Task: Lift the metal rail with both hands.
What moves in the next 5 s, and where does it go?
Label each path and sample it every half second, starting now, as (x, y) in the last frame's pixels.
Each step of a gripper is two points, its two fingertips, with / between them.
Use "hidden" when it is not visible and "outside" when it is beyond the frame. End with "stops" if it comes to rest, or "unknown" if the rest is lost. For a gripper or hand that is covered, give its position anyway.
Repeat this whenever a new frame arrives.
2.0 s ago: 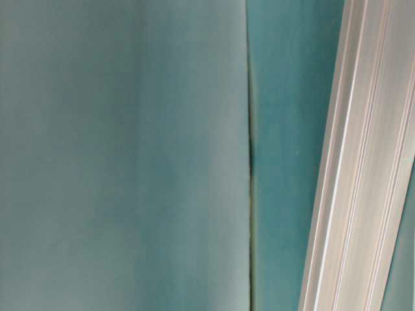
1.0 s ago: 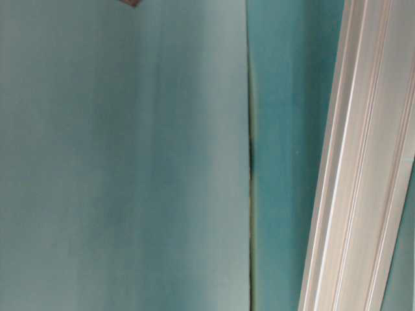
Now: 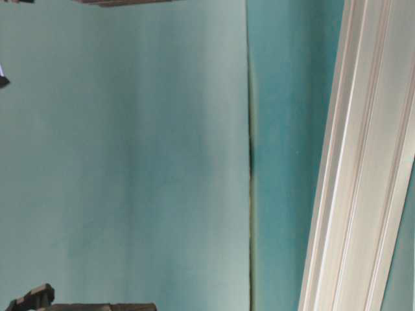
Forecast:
aluminium rail: (367, 157) (367, 157) (367, 157) (367, 157) (367, 157) (367, 157) (367, 157) (367, 157) (367, 157) (349, 157) (306, 157)
left gripper: (156, 308)/(146, 310) (168, 302)/(159, 310) (205, 300)/(200, 310) (250, 298)/(255, 310) (287, 292)/(302, 310) (300, 287)/(318, 310) (330, 289)/(356, 310) (338, 291)/(366, 310) (341, 295)/(364, 310) (327, 301)/(343, 310) (288, 305)/(301, 310)

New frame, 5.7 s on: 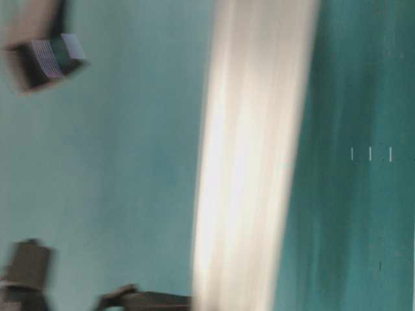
aluminium rail: (247, 157) (109, 157) (27, 157) hidden hidden hidden hidden (222, 165) (286, 170) (331, 163) (347, 161)
right gripper: outside outside outside outside outside outside outside (222, 0)/(230, 0) (284, 3)/(297, 0) (327, 1)/(342, 0) (340, 1)/(356, 0)

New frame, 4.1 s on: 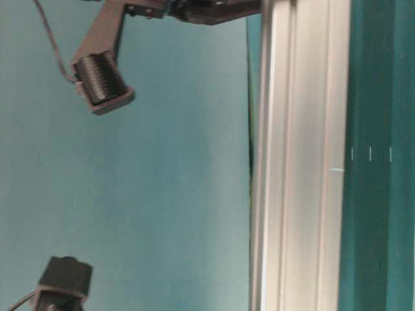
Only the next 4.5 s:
aluminium rail: (299, 167) (340, 162) (349, 160) (358, 159) (367, 157) stops
right gripper: (298, 1)/(311, 0) (334, 1)/(350, 0) (342, 1)/(358, 0) (349, 0)/(365, 0) (357, 0)/(373, 0) (357, 0)/(373, 0) (348, 7)/(370, 1) (255, 27)/(262, 22) (162, 48)/(153, 44) (108, 60)/(89, 57)

